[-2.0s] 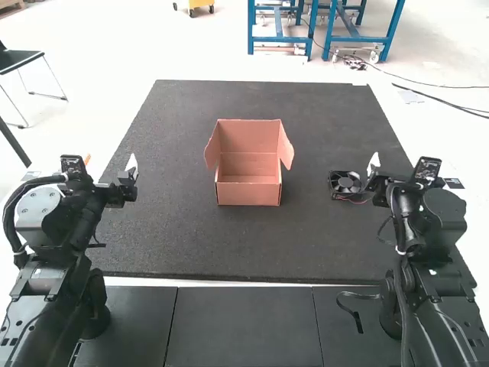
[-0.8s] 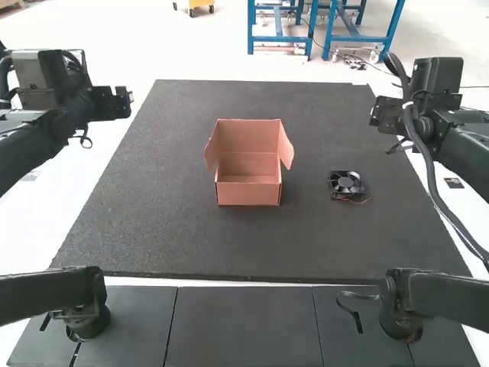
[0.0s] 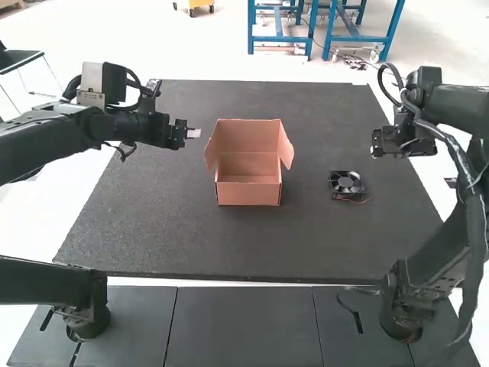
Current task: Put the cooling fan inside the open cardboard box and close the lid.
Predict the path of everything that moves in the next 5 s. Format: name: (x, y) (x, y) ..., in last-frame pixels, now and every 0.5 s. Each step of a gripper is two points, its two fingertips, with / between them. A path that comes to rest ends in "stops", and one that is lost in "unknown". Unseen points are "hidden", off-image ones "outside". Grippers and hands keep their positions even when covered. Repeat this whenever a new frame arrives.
black cooling fan: (346, 185) (346, 185) (346, 185) (346, 185) (346, 185) (346, 185) (347, 185) (347, 186) (344, 184) (345, 157) (345, 145)
robot's left gripper: (168, 128)/(196, 132) (166, 120)/(193, 124) (166, 117)/(193, 121) (166, 116)/(193, 120) (166, 116)/(193, 120) (166, 116)/(193, 120) (166, 116)/(193, 120) (167, 119)/(193, 123) (166, 122)/(192, 126) (163, 123)/(191, 126) (163, 125)/(191, 128)
robot's right gripper: (378, 155)/(411, 152) (362, 159)/(391, 160) (362, 178)/(391, 179) (363, 179)/(391, 181) (363, 181)/(391, 183) (361, 188)/(389, 190) (362, 187)/(374, 188) (361, 187)/(361, 187) (359, 186)/(359, 186) (362, 161)/(362, 161) (364, 148)/(364, 148)

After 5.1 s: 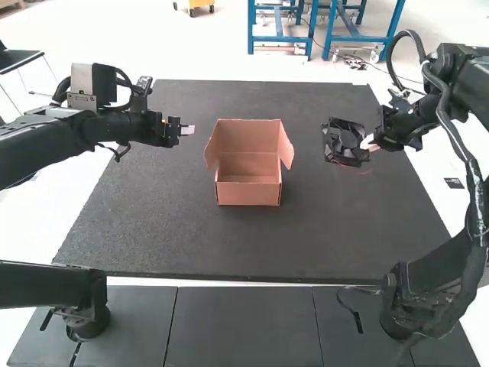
black cooling fan: (345, 142) (312, 147) (264, 158) (252, 164) (241, 175) (235, 185) (244, 178) (244, 168) (242, 165) (244, 162) (246, 159)
robot's left gripper: (163, 125)/(190, 128) (161, 124)/(190, 127) (161, 120)/(190, 123) (161, 115)/(189, 116) (159, 112)/(188, 113) (159, 112)/(188, 112) (159, 112)/(188, 112) (158, 112)/(188, 111) (158, 111)/(187, 110) (158, 110)/(187, 109) (156, 106)/(185, 106)
robot's right gripper: (364, 148)/(364, 148) (330, 151)/(330, 151) (282, 161)/(282, 161) (270, 167)/(270, 167) (258, 178)/(258, 178) (253, 187)/(253, 187) (260, 180)/(260, 180) (259, 170)/(259, 170) (258, 167)/(258, 167) (261, 164)/(261, 164) (261, 159)/(261, 159)

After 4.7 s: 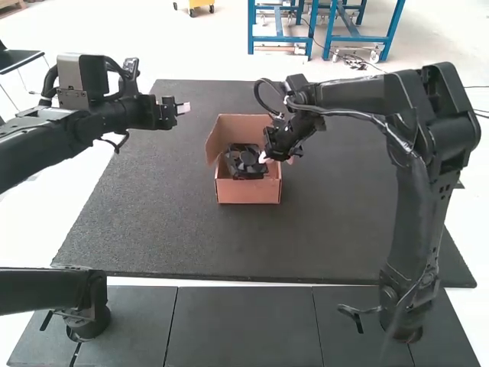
black cooling fan: (246, 161) (246, 158) (248, 158) (247, 167) (246, 175) (247, 179) stops
robot's left gripper: (156, 107)/(186, 106) (155, 106)/(185, 105) (156, 106)/(185, 105) (155, 108)/(184, 107) (154, 109)/(184, 108) (154, 109)/(184, 108) (144, 116)/(176, 115) (146, 117)/(179, 119) (162, 124)/(193, 128) (162, 127)/(194, 130) (165, 137)/(196, 141)
robot's right gripper: (262, 162)/(262, 162) (261, 158)/(261, 158) (265, 158)/(265, 158) (264, 154)/(264, 154) (260, 164)/(260, 164) (259, 167)/(268, 167) (257, 139)/(277, 137) (282, 147)/(302, 140) (287, 146)/(305, 137) (290, 153)/(307, 145) (286, 152)/(302, 145)

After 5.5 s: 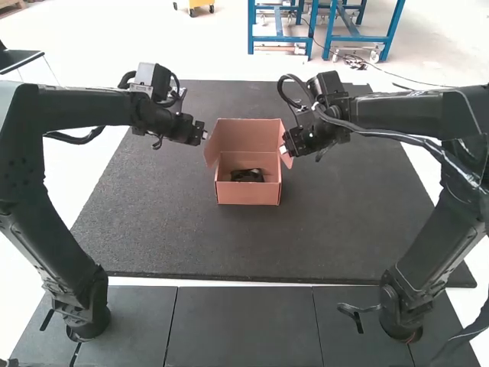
robot's left gripper: (175, 132)/(204, 137) (185, 134)/(214, 139) (187, 130)/(216, 135) (187, 131)/(216, 136) (187, 131)/(216, 136) (188, 131)/(216, 136) (187, 131)/(216, 136) (187, 134)/(215, 139) (183, 148)/(211, 154) (162, 136)/(192, 143) (168, 113)/(199, 120)
robot's right gripper: (283, 151)/(299, 144) (282, 152)/(296, 146) (281, 152)/(296, 147) (287, 149)/(287, 149) (285, 140)/(285, 140) (286, 139)/(286, 139) (279, 142)/(279, 142) (276, 146)/(276, 146) (274, 155)/(274, 155) (266, 160)/(286, 162) (272, 148)/(295, 147)

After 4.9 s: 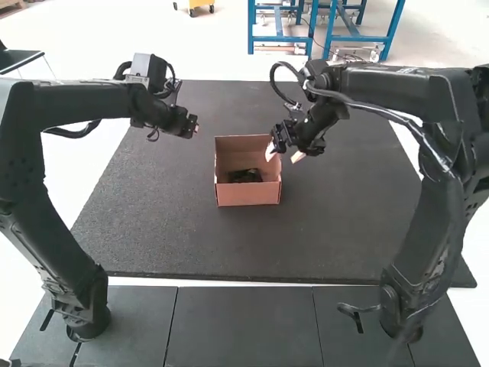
robot's left gripper: (164, 121)/(194, 128) (186, 116)/(216, 124) (189, 123)/(218, 132) (194, 138)/(222, 146) (198, 157)/(225, 166) (198, 169)/(224, 179) (198, 164)/(225, 172) (177, 127)/(207, 131) (160, 114)/(193, 121) (122, 132)/(157, 130) (99, 147)/(136, 143)
robot's right gripper: (270, 158)/(293, 158) (289, 144)/(312, 135) (303, 148)/(327, 139) (298, 149)/(322, 142) (294, 146)/(317, 140) (292, 147)/(315, 142) (291, 145)/(315, 141) (307, 130)/(334, 128) (336, 119)/(368, 120) (339, 137)/(373, 136) (343, 160)/(376, 160)

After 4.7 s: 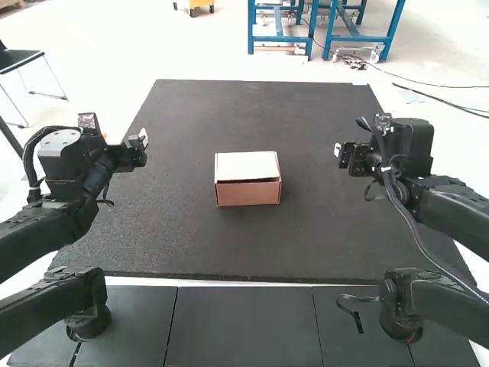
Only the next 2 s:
robot's left gripper: (105, 138)/(141, 134) (99, 150)/(135, 146) (93, 158)/(130, 154) (101, 173)/(136, 168) (102, 174)/(137, 170)
robot's right gripper: (339, 149)/(373, 148) (343, 167)/(376, 167) (346, 169)/(380, 168) (351, 162)/(387, 159) (352, 166)/(388, 163)

